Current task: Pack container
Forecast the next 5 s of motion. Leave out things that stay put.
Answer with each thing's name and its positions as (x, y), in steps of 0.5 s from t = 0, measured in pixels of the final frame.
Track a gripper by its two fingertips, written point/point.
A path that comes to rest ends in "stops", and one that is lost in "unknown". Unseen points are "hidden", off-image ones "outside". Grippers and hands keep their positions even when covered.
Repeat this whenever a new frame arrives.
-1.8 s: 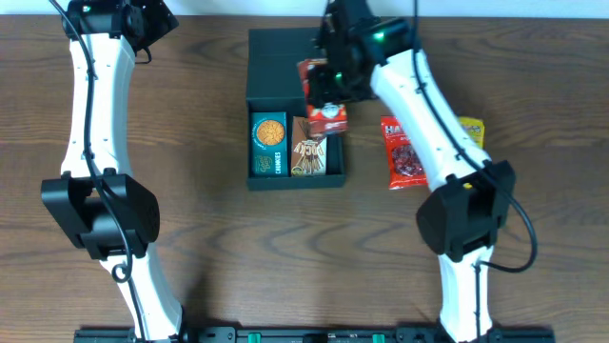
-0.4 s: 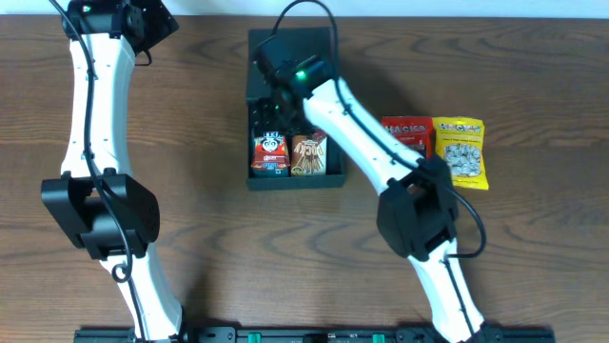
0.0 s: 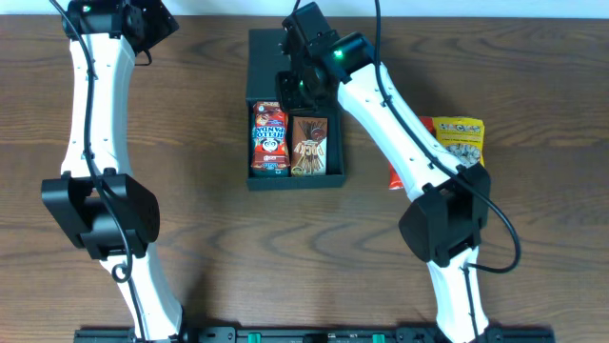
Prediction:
red Hello Panda pack: (269, 135) (269, 136) (271, 136) (268, 137) (257, 139) stops
robot's right gripper: (285, 105)/(286, 105) (269, 138)/(269, 138) (284, 129)/(284, 129) (293, 129)/(293, 129) (277, 151)/(277, 151) (317, 151)/(317, 151) (325, 149)/(325, 149) (394, 94)/(394, 94) (416, 137)/(432, 138) (417, 154)/(430, 155) (415, 152)/(415, 152)

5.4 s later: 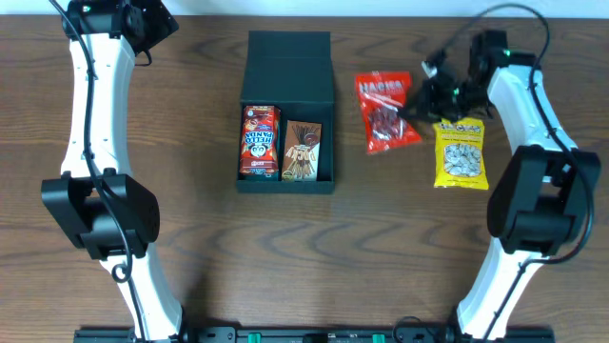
red Hacks candy bag: (386, 111) (350, 120) (313, 129) (303, 134) (306, 141) stops
yellow Hacks candy bag: (460, 152) (460, 152) (460, 152) (460, 152) (460, 152) (460, 152) (460, 152) (460, 152) (454, 152) (444, 148) (442, 148)
robot's right gripper: (396, 110)/(396, 110) (339, 106)/(339, 106) (308, 130)/(308, 130) (314, 137)/(315, 137) (312, 140)/(323, 144) (394, 104)/(409, 106) (488, 130)/(513, 136) (469, 151)/(491, 159) (468, 146)/(474, 149) (463, 142)/(465, 144) (459, 142)/(470, 148)

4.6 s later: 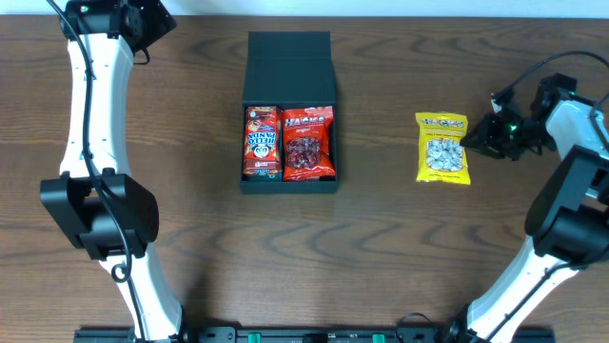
yellow Hacks candy bag: (442, 148) (442, 148) (435, 139) (399, 115) (365, 110) (336, 119) (306, 128) (308, 141) stops
robot's right gripper: (460, 141)/(468, 145) (456, 144)/(465, 149) (453, 139)/(453, 139) (414, 114)/(414, 114) (379, 63)/(379, 63) (319, 105)/(319, 105) (312, 117)/(312, 117) (317, 129)/(330, 139) (326, 105)/(326, 105) (306, 149)/(306, 149) (321, 138)/(321, 138)

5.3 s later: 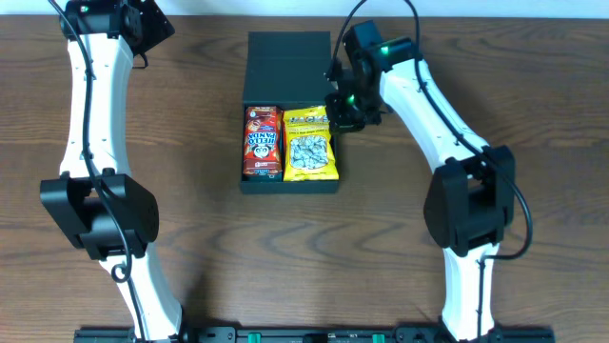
dark green box with hinged lid: (289, 112) (291, 113) (291, 113) (291, 113) (291, 113) (291, 113) (291, 112) (291, 104) (291, 96) (292, 95) (290, 136)
robot's left gripper: (112, 55)/(153, 29) (112, 55)/(153, 29) (132, 46)/(145, 38) (187, 52)/(188, 52) (223, 88)/(224, 87) (245, 91)/(245, 90) (247, 81)/(247, 81) (249, 73)/(249, 72) (249, 69)/(249, 68) (245, 58)/(245, 58) (239, 71)/(240, 71)
robot's right gripper: (331, 133)/(331, 133) (330, 146)/(330, 146) (343, 89)/(343, 89) (367, 78)/(367, 78) (350, 93)/(350, 93) (343, 96)/(343, 96) (326, 89)/(326, 89) (325, 76)/(325, 76) (327, 74)/(327, 74) (328, 56)/(328, 56) (319, 38)/(319, 38)

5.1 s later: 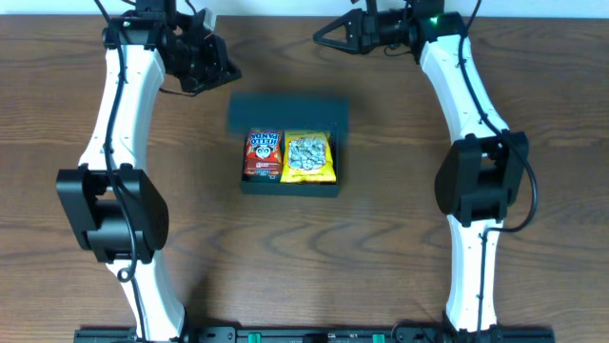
robot's left gripper: (237, 76)/(237, 76) (242, 83)/(243, 83) (235, 76)/(236, 76) (234, 81)/(235, 81) (250, 129)/(250, 129) (268, 131)/(269, 131) (285, 150)/(285, 150) (287, 161)/(288, 161) stops
robot's right gripper: (314, 37)/(314, 37) (315, 30)/(315, 30) (365, 52)/(365, 52) (393, 88)/(393, 88) (356, 161)/(356, 161) (338, 182)/(338, 182) (322, 240)/(322, 240) (303, 228)/(303, 228) (309, 216)/(309, 216) (315, 202)/(315, 202) (320, 193)/(320, 193)

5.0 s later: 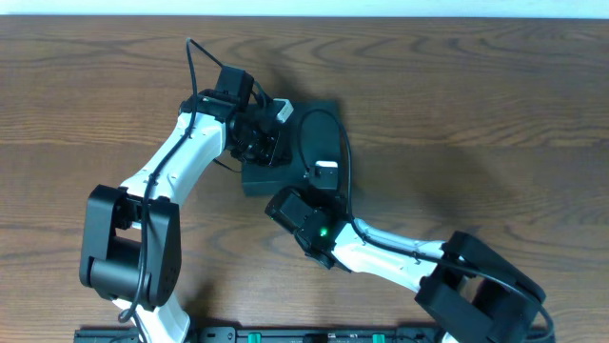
robot's left gripper: (289, 160)/(289, 160) (271, 142)/(272, 142) (212, 121)/(212, 120) (242, 116)/(242, 116) (246, 126)/(247, 126) (231, 147)/(232, 147) (242, 156)/(242, 155) (242, 156)/(243, 155) (242, 157)/(243, 157) (216, 134)/(217, 134) (136, 166)/(182, 142)
robot's right gripper: (320, 193)/(320, 193) (335, 183)/(335, 183) (365, 163)/(365, 163) (340, 174)/(340, 174) (349, 177)/(349, 177) (364, 133)/(364, 133) (349, 131)/(349, 131) (348, 128)/(348, 128) (347, 126)/(347, 126) (371, 139)/(371, 139) (398, 138)/(447, 119)

